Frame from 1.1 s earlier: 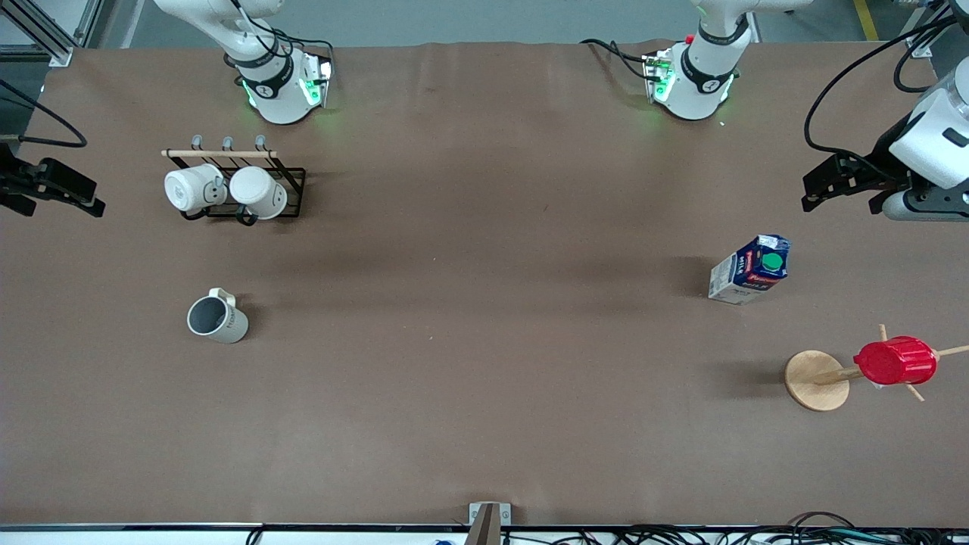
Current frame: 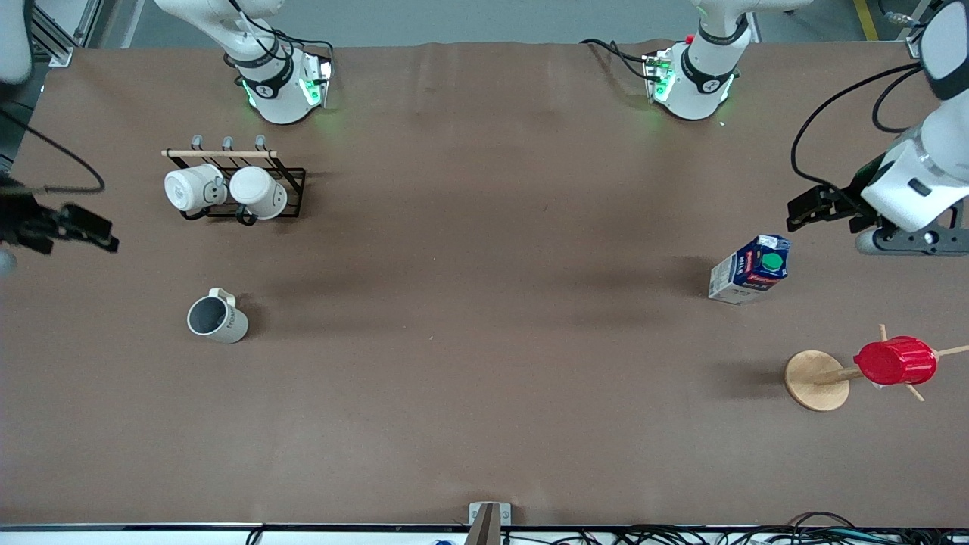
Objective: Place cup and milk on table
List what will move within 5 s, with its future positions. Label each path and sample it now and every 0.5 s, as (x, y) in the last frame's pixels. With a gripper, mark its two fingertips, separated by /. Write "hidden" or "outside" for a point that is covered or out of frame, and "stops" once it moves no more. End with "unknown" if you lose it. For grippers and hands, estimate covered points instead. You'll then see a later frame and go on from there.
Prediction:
grey mug: (216, 316) (216, 316) (216, 316) (217, 316) (218, 315) (285, 304) (402, 285) (454, 277) (475, 274) stops
blue and white milk carton: (749, 269) (749, 269) (749, 269) (749, 269) (749, 269) (748, 278) (745, 293) (677, 300) (599, 286) (560, 271) (543, 267)
robot's left gripper: (791, 228)/(848, 229) (770, 257)/(820, 259) (756, 267)/(802, 269) (745, 265)/(789, 269) (747, 266)/(783, 269) (762, 272)/(784, 273) (765, 286)/(788, 287) (681, 300)/(704, 300) (601, 281)/(622, 281) (557, 268)/(576, 266) (540, 263)/(559, 262)
robot's right gripper: (52, 247)/(113, 246) (129, 328)/(176, 325) (159, 332)/(202, 326) (182, 328)/(204, 325) (189, 327)/(191, 327) (258, 314)/(260, 314) (386, 286)/(388, 286) (439, 277)/(441, 277) (459, 273)/(461, 273) (429, 276)/(460, 283) (276, 273)/(327, 290)

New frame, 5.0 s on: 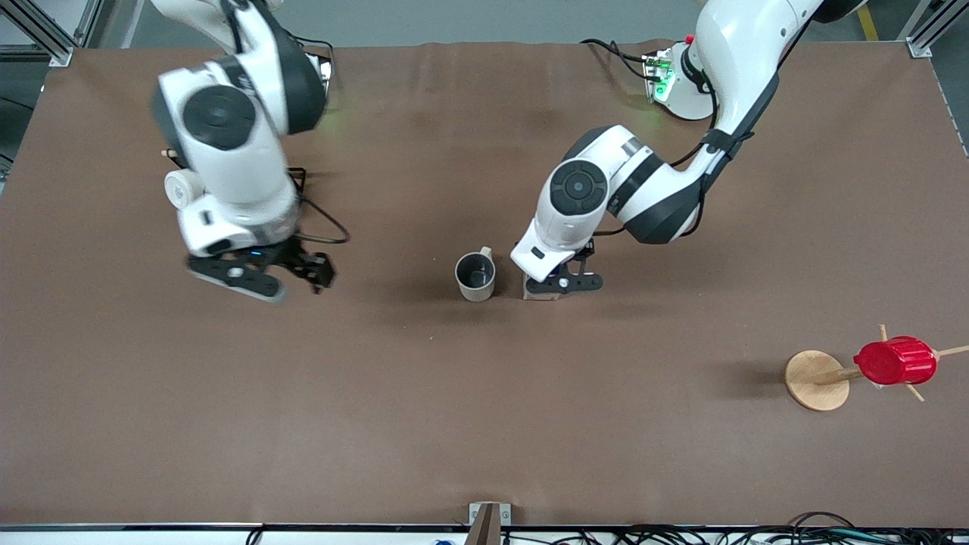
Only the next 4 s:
robot's left gripper: (539, 262)/(558, 261) (531, 258)/(551, 258) (528, 258)/(548, 259) (514, 260)/(558, 261) (569, 263)/(621, 258) (696, 244)/(756, 243) (801, 212)/(866, 217) (815, 206)/(880, 211) (798, 211)/(858, 213)
robot's right gripper: (264, 272)/(316, 289) (76, 227)/(139, 237) (3, 181)/(72, 189) (20, 194)/(88, 201) (23, 195)/(91, 201) (28, 196)/(96, 201) stops

